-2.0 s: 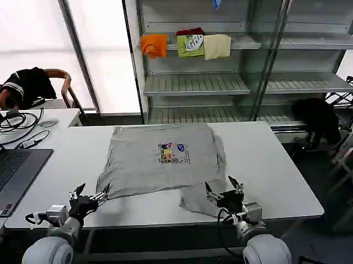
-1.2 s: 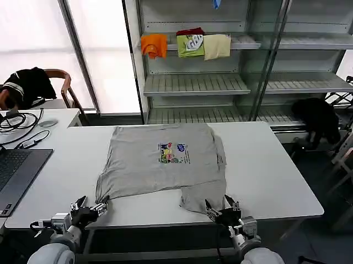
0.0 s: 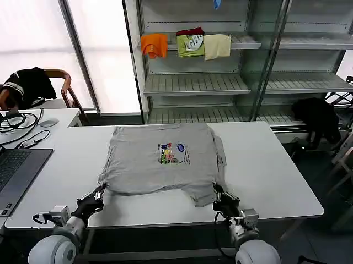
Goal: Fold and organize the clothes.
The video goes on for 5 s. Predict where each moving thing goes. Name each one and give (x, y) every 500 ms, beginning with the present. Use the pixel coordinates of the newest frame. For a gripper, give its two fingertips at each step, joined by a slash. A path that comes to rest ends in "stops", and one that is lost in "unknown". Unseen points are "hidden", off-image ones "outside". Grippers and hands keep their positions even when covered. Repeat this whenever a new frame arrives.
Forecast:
gray printed shirt: (165, 159) (165, 153) (164, 148) (164, 147) (164, 147) (164, 147) (164, 147) (164, 147) (164, 150) (164, 157) (163, 164)
robot's left gripper: (104, 182)/(104, 182) (103, 157)/(103, 157) (102, 153)/(103, 153) (101, 154)/(109, 153) (92, 154)/(110, 152) (93, 159)/(111, 158) (93, 164)/(111, 163) (104, 167)/(104, 167) (104, 168)/(104, 168) (102, 170)/(102, 170) (91, 186)/(91, 186)
robot's right gripper: (214, 175)/(214, 175) (210, 148)/(210, 148) (201, 140)/(201, 140) (199, 134)/(199, 134) (194, 124)/(211, 122) (206, 142)/(223, 139) (211, 156)/(226, 153) (218, 161)/(218, 161) (219, 163)/(219, 163) (219, 164)/(219, 164) (224, 173)/(224, 173)

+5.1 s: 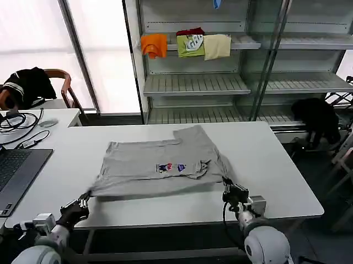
gray printed shirt: (163, 166) (162, 175) (162, 177) (162, 177) (162, 177) (162, 177) (160, 177) (158, 176) (157, 177) (156, 178) (155, 183)
robot's left gripper: (89, 190)/(89, 190) (77, 204)/(98, 202) (70, 191)/(93, 188) (87, 154)/(106, 154) (97, 142)/(113, 142) (99, 147)/(115, 148) (106, 151)/(109, 151) (109, 153)/(109, 153) (105, 148)/(105, 148) (103, 144)/(103, 144) (100, 159)/(100, 159)
robot's right gripper: (224, 177)/(224, 177) (215, 199)/(235, 195) (219, 179)/(240, 175) (202, 138)/(219, 135) (193, 133)/(207, 131) (194, 130)/(208, 129) (201, 136)/(201, 136) (199, 138)/(199, 138) (200, 131)/(200, 131) (207, 135)/(207, 135) (211, 155)/(211, 155)

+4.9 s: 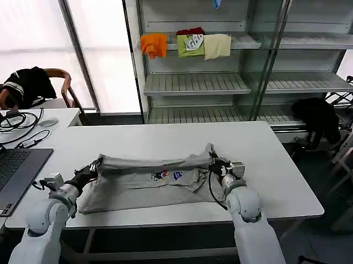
gray printed shirt: (155, 182) (154, 186) (154, 186) (155, 186) (157, 185) (137, 183) (122, 181) (117, 180) (124, 182) stops
robot's left gripper: (102, 156)/(102, 156) (97, 170)/(97, 170) (88, 179)/(106, 178) (96, 186)/(96, 186) (99, 185)/(99, 185) (74, 173)/(74, 173) (37, 150)/(37, 150) (98, 153)/(98, 153) (134, 163)/(134, 163) (141, 165)/(160, 171) (111, 156)/(131, 160)
robot's right gripper: (210, 151)/(210, 151) (211, 165)/(211, 165) (217, 164)/(236, 161) (227, 150)/(247, 149) (228, 147)/(248, 145) (219, 151)/(238, 150) (214, 153)/(232, 152) (216, 157)/(234, 155) (217, 158)/(235, 156) (215, 158)/(233, 156) (213, 155)/(230, 153)

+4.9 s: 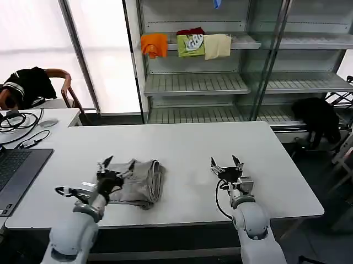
gray printed shirt: (126, 184) (126, 184) (126, 184) (128, 183) (89, 173) (53, 163) (82, 176) (131, 173) (148, 174) stops
robot's left gripper: (122, 156)/(143, 161) (88, 168)/(105, 168) (96, 179)/(96, 179) (100, 181)/(101, 180) (80, 165)/(80, 165) (30, 136)/(31, 136) (91, 160)/(92, 160) (147, 159)/(148, 159) (170, 158)/(188, 162) (166, 153)/(184, 157) (138, 141)/(157, 143)
robot's right gripper: (213, 155)/(231, 153) (213, 154)/(230, 152) (213, 153)/(231, 151) (216, 153)/(234, 152) (214, 152)/(232, 150) (213, 155)/(231, 153) (220, 161)/(238, 159) (217, 157)/(235, 156) (201, 151)/(218, 150) (179, 163)/(195, 162) (170, 171)/(186, 171)

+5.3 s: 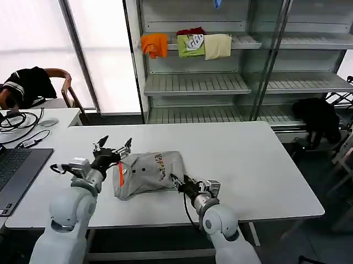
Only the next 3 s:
gray printed shirt: (148, 174) (155, 176) (162, 177) (166, 178) stops
robot's left gripper: (117, 136)/(137, 138) (90, 137)/(111, 137) (81, 143)/(101, 142) (85, 152)/(105, 151) (87, 160)/(106, 159) (86, 163)/(105, 161) (86, 164)/(105, 162)
robot's right gripper: (178, 173)/(178, 173) (180, 173)/(180, 173) (191, 173)/(191, 173) (190, 176)/(207, 175) (210, 163)/(229, 158) (224, 159)/(243, 153) (226, 156)/(245, 150)

